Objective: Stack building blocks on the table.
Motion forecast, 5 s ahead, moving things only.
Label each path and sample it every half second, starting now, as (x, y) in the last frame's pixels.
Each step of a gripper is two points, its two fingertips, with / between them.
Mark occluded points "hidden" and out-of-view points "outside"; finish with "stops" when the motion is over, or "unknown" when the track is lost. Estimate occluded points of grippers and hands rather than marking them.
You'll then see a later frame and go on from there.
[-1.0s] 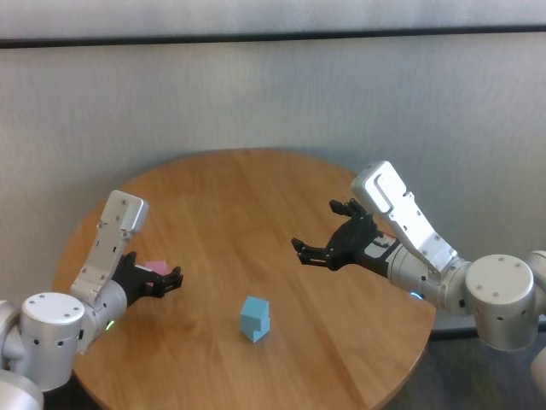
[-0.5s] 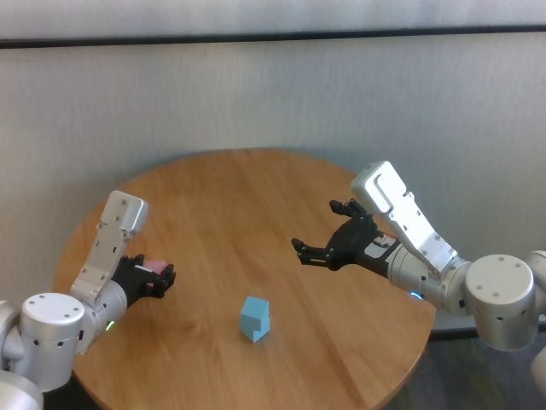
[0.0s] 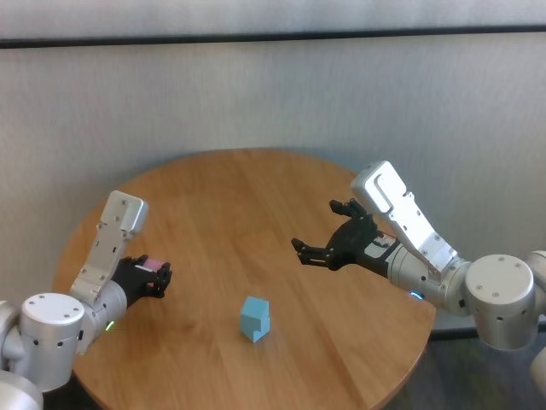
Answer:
pink block: (154, 272) (169, 262) (185, 253) (232, 256) (251, 289) (252, 300) stops
robot's left gripper: (150, 253)/(168, 260) (160, 243)/(177, 252) (188, 228)/(204, 241) (236, 236)/(250, 251) (259, 262)/(272, 278) (262, 275)/(275, 291) stops

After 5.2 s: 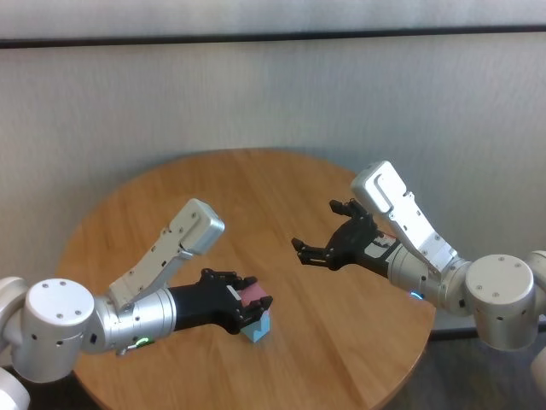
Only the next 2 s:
robot's left gripper: (262, 277)/(275, 293) (264, 277)/(278, 293) (260, 269)/(282, 295) (232, 230)/(268, 261) (189, 202)/(233, 228)

